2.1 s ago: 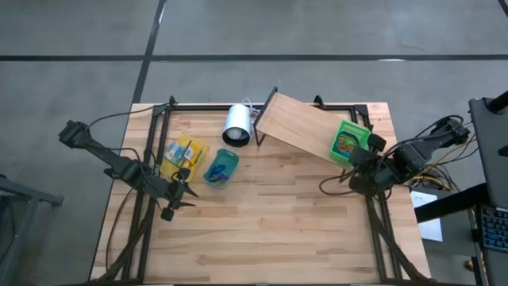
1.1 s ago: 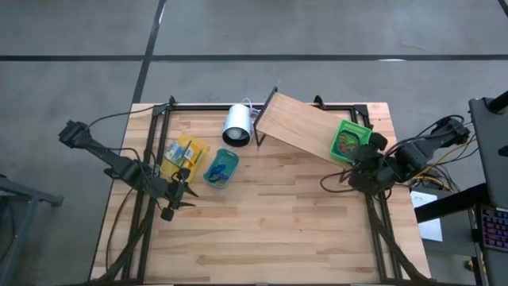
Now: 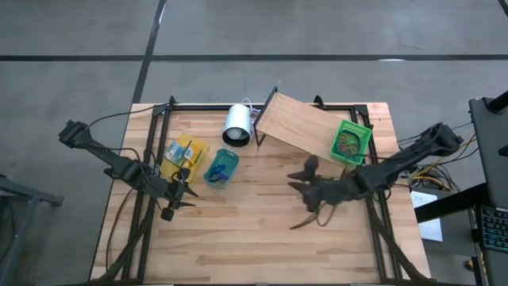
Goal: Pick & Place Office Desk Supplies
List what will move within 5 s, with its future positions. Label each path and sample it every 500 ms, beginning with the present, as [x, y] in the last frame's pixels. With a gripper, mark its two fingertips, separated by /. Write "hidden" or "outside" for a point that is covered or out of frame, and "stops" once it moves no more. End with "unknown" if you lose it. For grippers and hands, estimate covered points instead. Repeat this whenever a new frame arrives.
teal plastic basket: [221, 168] [221, 168] [221, 168] [221, 168] [221, 168] [221, 168] [224, 165] [236, 169] [254, 183] [268, 192] [273, 194]
robot's right gripper: [290, 182]/[289, 176] [265, 184]/[263, 178] [241, 180]/[237, 175] [233, 175]/[230, 171] [235, 175]/[232, 172] [235, 173]/[234, 172] [235, 172]/[235, 172] [247, 179]/[247, 179] [266, 191]/[266, 191] [282, 203]/[282, 203] [284, 207]/[284, 207]

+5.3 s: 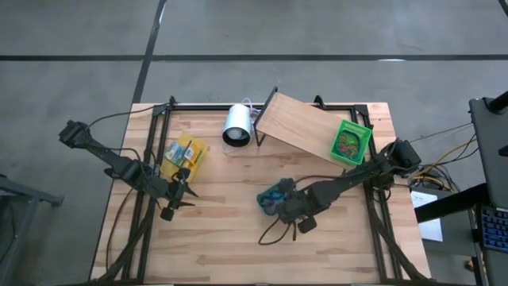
teal plastic basket: [276, 195] [276, 195] [276, 195] [276, 195] [276, 195] [276, 195] [277, 195] [277, 194] [278, 192] [279, 188] [283, 172]
robot's right gripper: [287, 209]/[286, 206] [274, 211]/[275, 204] [264, 209]/[267, 204] [257, 209]/[262, 204] [259, 210]/[264, 205] [259, 211]/[264, 205] [261, 209]/[263, 206] [263, 208]/[263, 208] [266, 211]/[266, 211] [270, 211]/[270, 211] [275, 204]/[275, 204]

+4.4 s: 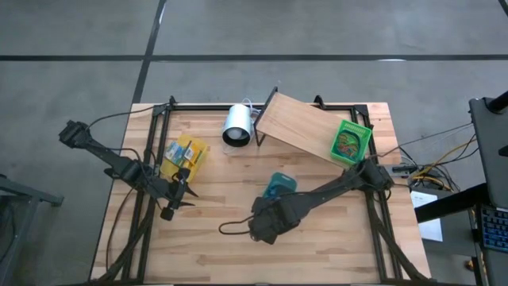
teal plastic basket: [278, 191] [282, 175] [286, 159] [299, 145] [314, 132] [317, 128] stops
robot's right gripper: [270, 210]/[270, 210] [275, 206]/[275, 206] [280, 185]/[280, 185] [302, 161]/[302, 161] [312, 147]/[312, 147] [312, 143]/[312, 143] [313, 146]/[313, 146] [312, 146]/[313, 145] [306, 144]/[308, 140] [280, 156]/[281, 152] [277, 178]/[278, 170]

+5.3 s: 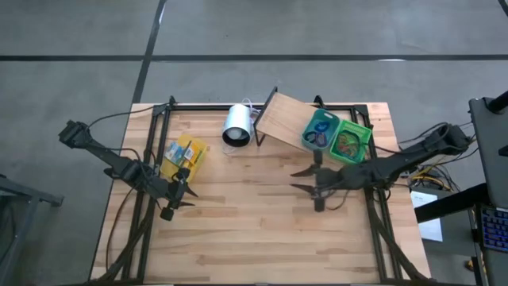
robot's right gripper: [290, 184]/[290, 176] [324, 193]/[321, 188] [332, 196]/[330, 193] [333, 213]/[331, 210] [334, 219]/[332, 217] [334, 220]/[332, 219] [337, 218]/[335, 216] [342, 215]/[340, 213] stops

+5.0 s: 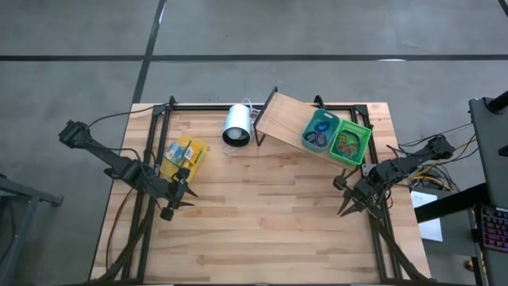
yellow plastic basket: [184, 158] [184, 158] [184, 158] [184, 158] [184, 158] [184, 158] [185, 158] [187, 157] [179, 163] [172, 168] [193, 172]
robot's left gripper: [197, 197]/[194, 205] [205, 173]/[205, 181] [202, 160]/[205, 168] [193, 172]/[196, 178] [182, 184]/[184, 190] [184, 183]/[184, 190] [180, 180]/[181, 186] [179, 175]/[180, 181] [179, 178]/[182, 184] [189, 186]/[190, 187] [203, 190]/[203, 190]

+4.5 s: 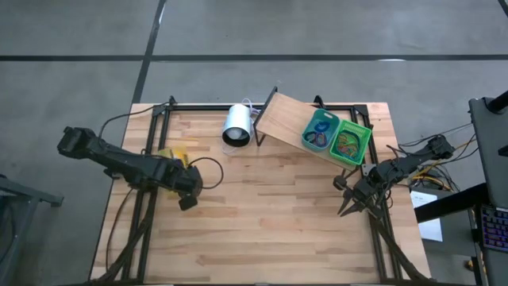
yellow plastic basket: [172, 168] [193, 172] [214, 175] [237, 179] [254, 180] [255, 180] [255, 180] [255, 179] [255, 179] [255, 179] [261, 172]
robot's left gripper: [189, 186]/[190, 187] [203, 190]/[203, 190] [224, 193]/[224, 193] [248, 201]/[248, 202] [262, 207]/[262, 207] [255, 202]/[253, 207] [252, 201]/[250, 207] [251, 207]/[251, 207] [251, 211]/[251, 211] [253, 205]/[253, 205] [255, 202]/[255, 203]

